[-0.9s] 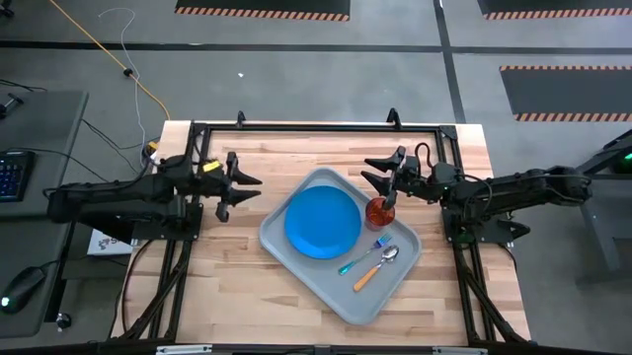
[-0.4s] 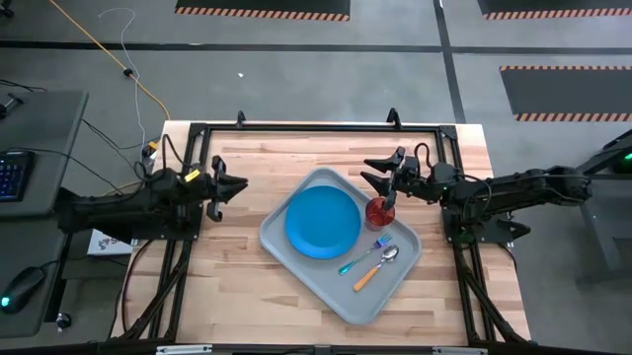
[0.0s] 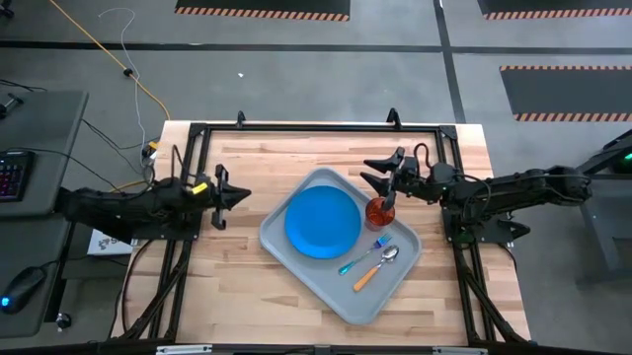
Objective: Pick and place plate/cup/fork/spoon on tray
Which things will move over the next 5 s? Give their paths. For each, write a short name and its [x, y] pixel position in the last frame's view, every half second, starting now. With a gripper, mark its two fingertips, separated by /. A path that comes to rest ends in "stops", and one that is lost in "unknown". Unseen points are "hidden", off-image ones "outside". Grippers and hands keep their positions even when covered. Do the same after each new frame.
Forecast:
robot's left gripper: [251, 192]/[251, 192] [250, 200]/[250, 200] stops
robot's right gripper: [360, 173]/[363, 162] [359, 175]/[362, 165] [359, 176]/[361, 166] [358, 177]/[361, 167] [367, 172]/[368, 167] [394, 173]/[394, 172] [408, 177]/[408, 176] [399, 192]/[399, 192] [396, 198]/[396, 198] stops

